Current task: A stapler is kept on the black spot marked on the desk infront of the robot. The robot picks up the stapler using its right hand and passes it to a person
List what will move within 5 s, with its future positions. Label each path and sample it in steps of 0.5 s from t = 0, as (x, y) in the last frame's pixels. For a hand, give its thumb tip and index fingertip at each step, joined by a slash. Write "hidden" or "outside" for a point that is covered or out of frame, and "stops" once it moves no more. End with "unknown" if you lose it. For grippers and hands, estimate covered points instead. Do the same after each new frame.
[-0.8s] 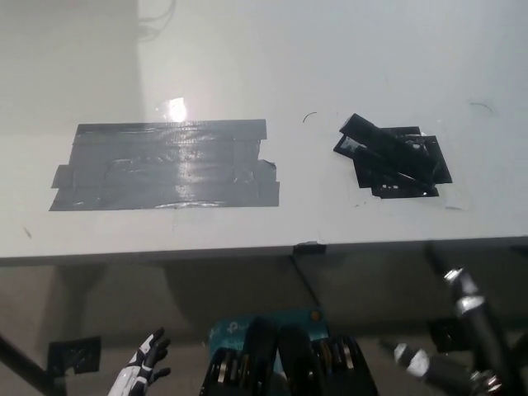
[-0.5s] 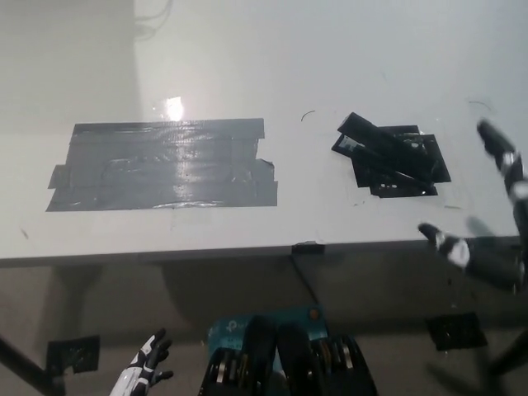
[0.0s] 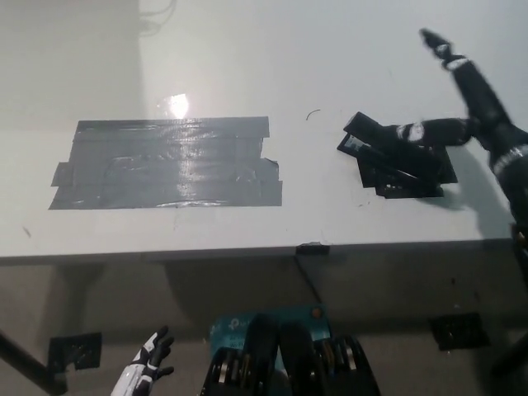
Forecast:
black stapler: (388, 152) (388, 152) (388, 152) (388, 152) (388, 152) (388, 152) (387, 160) (388, 165) (394, 160) (397, 148) (380, 114)
left robot hand: (167, 328)/(173, 339) (167, 326)/(173, 338) (164, 324)/(170, 336) (160, 321)/(164, 333) (159, 318)/(164, 330) (159, 316)/(166, 328) (162, 310)/(173, 327) (163, 303)/(180, 335) (164, 301)/(182, 344) (165, 300)/(182, 340) (156, 295)/(167, 308)
right robot hand: (381, 131)/(422, 31) (370, 149)/(394, 68) (365, 164)/(380, 95) (368, 169)/(380, 99) (363, 167)/(372, 95) (363, 170)/(374, 100) (363, 179)/(375, 120) (362, 181)/(377, 129) (367, 163)/(382, 125) (371, 135)/(388, 114) (356, 100)/(379, 83)

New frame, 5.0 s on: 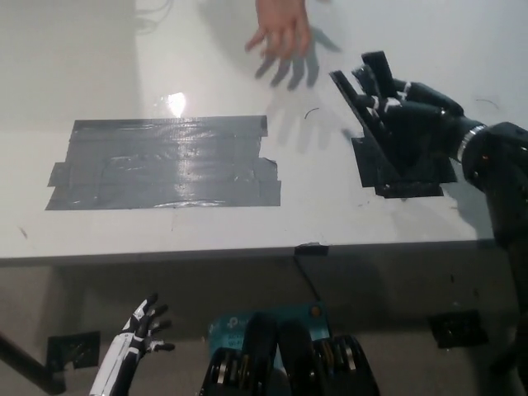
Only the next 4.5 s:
black stapler: (380, 114) (328, 55) (280, 25) (297, 70) (287, 32) (279, 1) hidden hidden hidden hidden
left robot hand: (156, 295)/(167, 308) (161, 295)/(169, 304) (165, 291)/(172, 303) (169, 293)/(175, 303) (178, 288)/(183, 299) (185, 285)/(190, 296) (183, 286)/(189, 297) (183, 284)/(190, 296) (182, 290)/(189, 302) (177, 300)/(183, 312)
right robot hand: (356, 100)/(379, 83) (309, 40)/(332, 21) (256, 8)/(285, 0) (269, 78)/(295, 35) outside outside (341, 64)/(376, 0) (347, 225)/(380, 101) (345, 329)/(389, 221) (346, 365)/(391, 270)
human hand: (309, 35)/(303, 55) (332, 73)/(319, 144) (337, 59)/(317, 122) (324, 43)/(307, 113) (311, 19)/(296, 58) (301, 0)/(288, 15) outside outside outside outside

